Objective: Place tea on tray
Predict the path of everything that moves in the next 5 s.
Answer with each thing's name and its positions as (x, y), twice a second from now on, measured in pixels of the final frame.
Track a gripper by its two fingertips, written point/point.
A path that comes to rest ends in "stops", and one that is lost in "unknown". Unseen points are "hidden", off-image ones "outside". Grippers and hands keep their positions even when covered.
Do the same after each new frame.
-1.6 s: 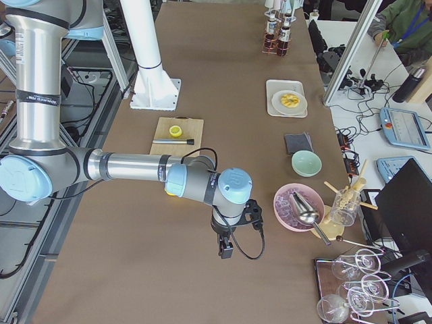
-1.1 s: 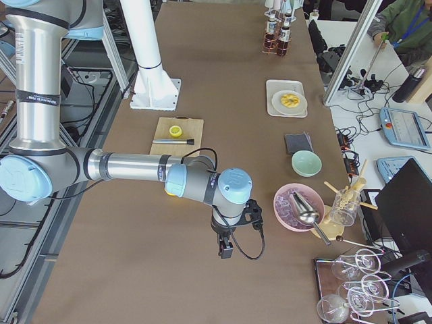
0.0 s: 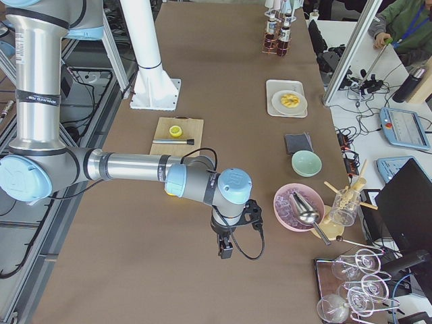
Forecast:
robot's left gripper: outside outside outside outside outside (259, 2)/(257, 7) (265, 7)/(263, 13) (273, 14)/(272, 20) stops

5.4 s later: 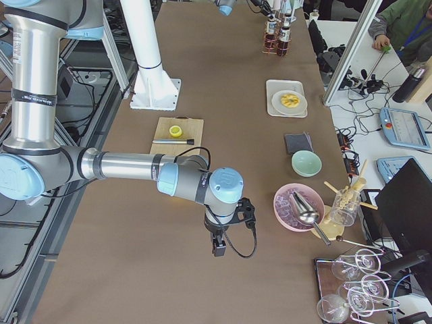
tea bottle with white cap: (270, 32) (270, 22) (270, 12) (269, 4) (264, 15) (256, 32) (244, 56) (235, 77) (234, 79) stops
robot's left gripper: (273, 17)/(272, 20) (273, 13)/(272, 15) outside outside outside (260, 26)/(257, 28) (243, 55)/(239, 58) (238, 64)/(234, 67) (237, 67)/(234, 70) (237, 66)/(232, 71) (241, 55)/(232, 62)

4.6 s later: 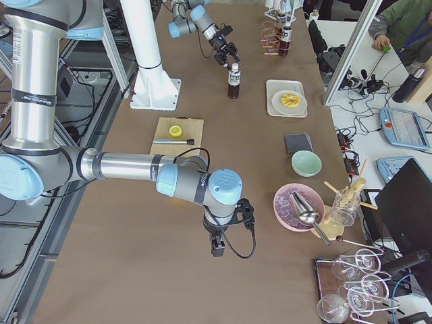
robot's left gripper: (238, 64)/(231, 70) (245, 51)/(236, 57) (259, 20)/(253, 23) outside/(247, 5) outside stops
robot's right gripper: (210, 226)/(215, 251) (214, 222)/(221, 247) (227, 211)/(237, 234) (243, 177)/(257, 196) (256, 111)/(270, 125) (244, 76)/(257, 88) (232, 66)/(244, 75) (224, 61)/(235, 69) (227, 62)/(238, 69) (230, 63)/(240, 70) (230, 63)/(240, 69)

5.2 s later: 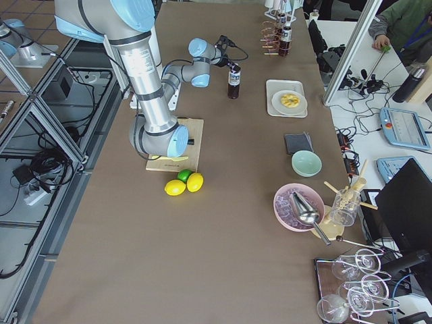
tea bottle with white cap: (234, 81) (235, 78) (240, 73) (258, 64) (272, 58) (278, 64) (284, 70) (287, 73) stops
robot's right gripper: (231, 63)/(240, 69) (233, 63)/(239, 68) (239, 56)/(243, 59) (257, 42)/(260, 46) (281, 39)/(283, 42) (292, 48)/(294, 51) (294, 55)/(296, 58) (292, 56)/(294, 59) (291, 56)/(294, 59) (291, 47)/(296, 55) (289, 38)/(296, 48)

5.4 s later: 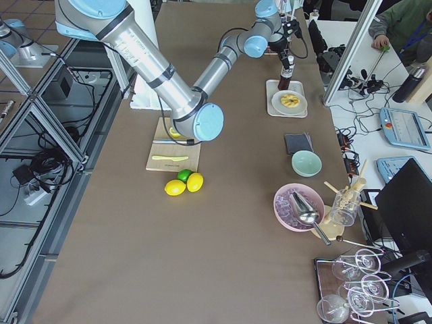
robot's right gripper: (282, 54)/(288, 67) (267, 96)/(268, 110) (243, 157)/(245, 174) (231, 209)/(232, 231) (222, 227)/(223, 252) (222, 227)/(223, 252) (222, 227)/(223, 252) (222, 226)/(224, 251) (224, 222)/(225, 247) (226, 219)/(227, 243) (226, 219)/(228, 243)

